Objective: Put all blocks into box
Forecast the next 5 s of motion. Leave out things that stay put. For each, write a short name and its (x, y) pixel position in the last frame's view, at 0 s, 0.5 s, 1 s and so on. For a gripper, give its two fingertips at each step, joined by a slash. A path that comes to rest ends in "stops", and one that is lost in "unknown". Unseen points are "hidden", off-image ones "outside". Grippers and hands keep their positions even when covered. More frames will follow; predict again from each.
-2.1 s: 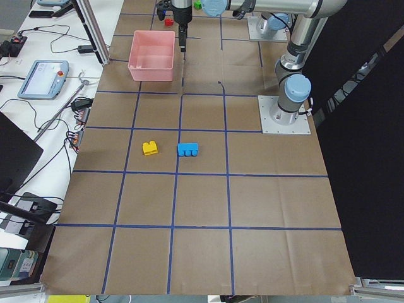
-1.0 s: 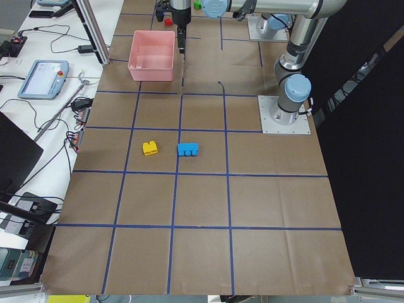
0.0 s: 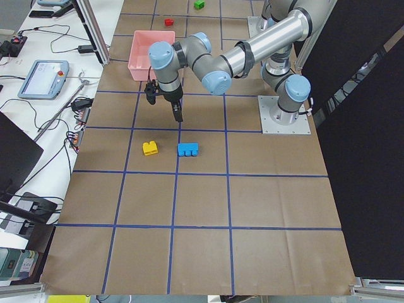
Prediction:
blue block: (187, 150) (187, 150) (187, 150) (187, 150) (187, 150) (187, 147) (185, 141) (171, 114) hidden hidden hidden
right gripper: (179, 122)/(179, 116) (181, 134)/(181, 128) (183, 146)/(183, 138) (183, 154)/(183, 146) (184, 158)/(184, 150) (184, 154)/(184, 147) (183, 148)/(183, 141) (169, 121)/(169, 115) (161, 100)/(161, 94) (155, 80)/(156, 75) (149, 61)/(150, 56)

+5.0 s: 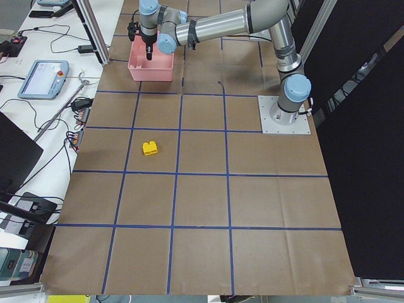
yellow block: (150, 148) (150, 148) (150, 148) (150, 148) (150, 148) (150, 147) (150, 145) (150, 123) (151, 95) (151, 67) (153, 59)
green block: hidden hidden hidden (160, 15) (157, 41) (155, 55) stops
right gripper: (149, 60)/(150, 55) (145, 97)/(146, 91) (142, 126)/(143, 119) (143, 136)/(144, 129) (144, 150)/(146, 142) (145, 155)/(147, 148) (146, 151)/(147, 145) (146, 128)/(147, 123) (145, 100)/(146, 95) (145, 72)/(146, 68) (147, 61)/(148, 56)
left gripper: outside outside outside outside outside (152, 37)/(153, 32) (151, 25)/(152, 21) (155, 21)/(156, 16) (161, 19)/(161, 14) (166, 17)/(167, 13) outside

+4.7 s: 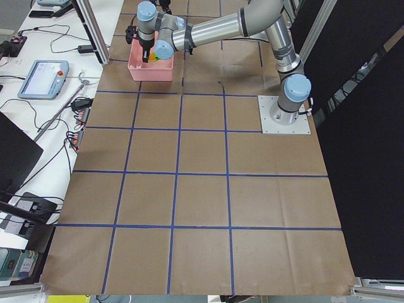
yellow block: (151, 57) (155, 60) (158, 64) stops
red block: hidden hidden hidden hidden (153, 4) (154, 21) (155, 36) (154, 41) (153, 45) stops
right gripper: (145, 62)/(146, 57) (148, 60)/(149, 55) (151, 58)/(152, 53) (167, 48)/(167, 43) (181, 40)/(181, 35) (184, 42)/(184, 38) (187, 45)/(187, 40) stops
left gripper: (169, 16)/(169, 12) outside outside outside (152, 6)/(152, 3) (153, 23)/(154, 19) (153, 38)/(155, 34) (154, 34)/(155, 29) (154, 29)/(155, 25) outside outside

